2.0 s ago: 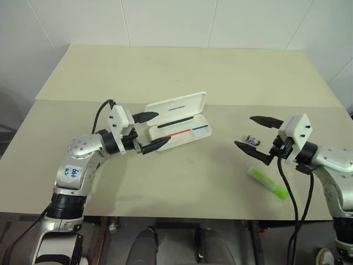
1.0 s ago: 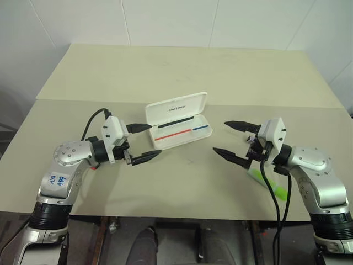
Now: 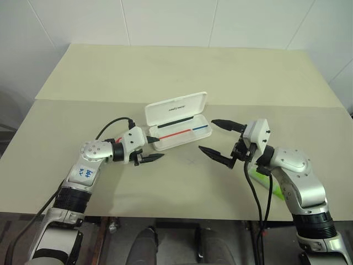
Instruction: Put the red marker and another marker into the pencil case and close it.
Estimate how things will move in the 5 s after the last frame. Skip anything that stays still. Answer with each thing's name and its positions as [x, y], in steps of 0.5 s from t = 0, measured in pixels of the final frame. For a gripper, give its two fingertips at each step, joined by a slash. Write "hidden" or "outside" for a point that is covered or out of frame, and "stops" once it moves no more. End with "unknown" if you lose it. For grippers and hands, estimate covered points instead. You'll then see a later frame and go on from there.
white pencil case: [179, 121] [180, 124] [182, 126] [189, 133] [198, 142] [198, 147] stops
left gripper: [160, 140]/[164, 155] [162, 143]/[165, 153] [164, 146]/[165, 150] [169, 153]/[170, 155] [176, 162]/[176, 164] [175, 164]/[175, 171] [170, 160]/[170, 178] [156, 155]/[156, 184] [110, 147]/[124, 168] [86, 150]/[105, 164] [103, 152]/[116, 162]
right gripper: [211, 121]/[198, 146] [210, 117]/[197, 143] [210, 114]/[196, 139] [217, 120]/[204, 146] [231, 134]/[220, 160] [234, 136]/[223, 163] [231, 134]/[220, 161] [228, 135]/[218, 162] [217, 126]/[208, 158] [209, 127]/[203, 160] [207, 126]/[201, 160]

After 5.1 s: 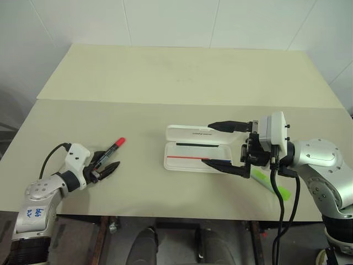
black marker with red cap: [109, 154] [131, 155] [156, 155] [178, 156] [186, 159] [191, 148] [190, 148] [189, 146] stops
left gripper: [108, 152]/[120, 162] [131, 153]/[138, 161] [156, 152]/[159, 161] [177, 153]/[178, 162] [186, 156]/[185, 163] [191, 145]/[190, 153] [192, 145]/[191, 157] [191, 147]/[190, 166] [182, 153]/[182, 174] [178, 147]/[178, 169] [173, 146]/[173, 168]
right gripper: [207, 126]/[201, 160] [209, 126]/[202, 159] [212, 125]/[203, 157] [215, 125]/[205, 156] [225, 129]/[213, 159] [236, 144]/[225, 172] [235, 144]/[224, 172] [244, 150]/[231, 175] [267, 166]/[253, 184] [268, 168]/[255, 183] [265, 169]/[256, 180]

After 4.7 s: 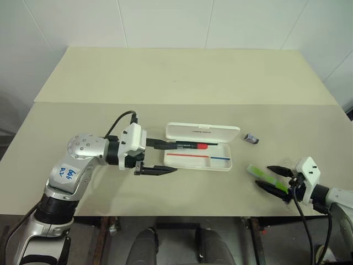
green highlighter: [268, 180] [267, 179] [239, 163] [199, 160] [187, 159] [182, 159] stops
left gripper: [178, 147]/[178, 169] [170, 146]/[169, 167] [159, 150]/[158, 171] [151, 153]/[151, 174] [150, 154]/[150, 175] [150, 154]/[151, 175] [150, 154]/[151, 175] [150, 153]/[151, 174] [150, 152]/[150, 173] [162, 148]/[162, 170] [175, 145]/[176, 166]
right gripper: [266, 167]/[255, 181] [264, 170]/[256, 180] [234, 156]/[229, 167] [193, 153]/[191, 165] [181, 153]/[180, 165] [175, 153]/[174, 165] [173, 149]/[172, 166] [171, 144]/[171, 168] [189, 143]/[187, 172] [231, 140]/[225, 165] [257, 128]/[245, 147]

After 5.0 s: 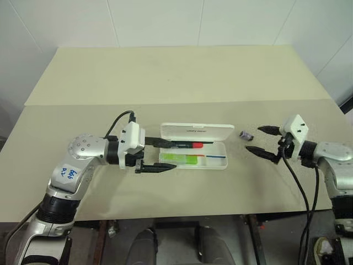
small purple eraser: [247, 136] [247, 136] [248, 137] [234, 149] [220, 158] [215, 159] stops
left gripper: [175, 145]/[176, 166] [183, 142]/[185, 163] [185, 142]/[187, 163] [175, 144]/[177, 164] [167, 145]/[168, 166] [166, 145]/[167, 166] [162, 147]/[164, 167] [158, 150]/[159, 164] [155, 154]/[155, 161] [154, 156]/[154, 158] [160, 155]/[160, 157]
right gripper: [257, 128]/[245, 147] [245, 131]/[237, 142] [243, 134]/[240, 139] [229, 145]/[226, 151] [215, 154]/[213, 161] [212, 147]/[209, 163] [221, 149]/[218, 173] [227, 145]/[221, 172] [230, 139]/[222, 166] [231, 135]/[222, 163] [230, 134]/[220, 161]

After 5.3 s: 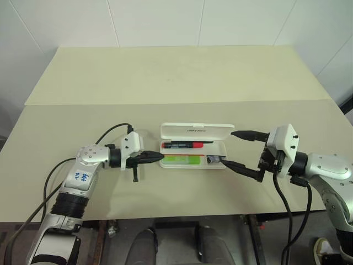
white pencil case: [195, 146] [195, 146] [195, 146] [195, 146] [196, 149] [196, 153] stops
left gripper: [164, 155]/[164, 157] [152, 154]/[152, 156] [152, 138]/[153, 140] [161, 123]/[162, 125] [171, 127]/[171, 129] [175, 140]/[175, 142] [183, 151]/[182, 153] [186, 152]/[185, 154] [190, 152]/[189, 155] [190, 154]/[189, 156] [179, 146]/[180, 152]
right gripper: [230, 133]/[220, 160] [229, 135]/[218, 162] [227, 135]/[217, 162] [227, 134]/[217, 163] [228, 136]/[217, 164] [230, 134]/[217, 162] [232, 132]/[218, 160] [230, 132]/[216, 159] [229, 131]/[214, 157] [228, 130]/[213, 156] [228, 127]/[213, 154]

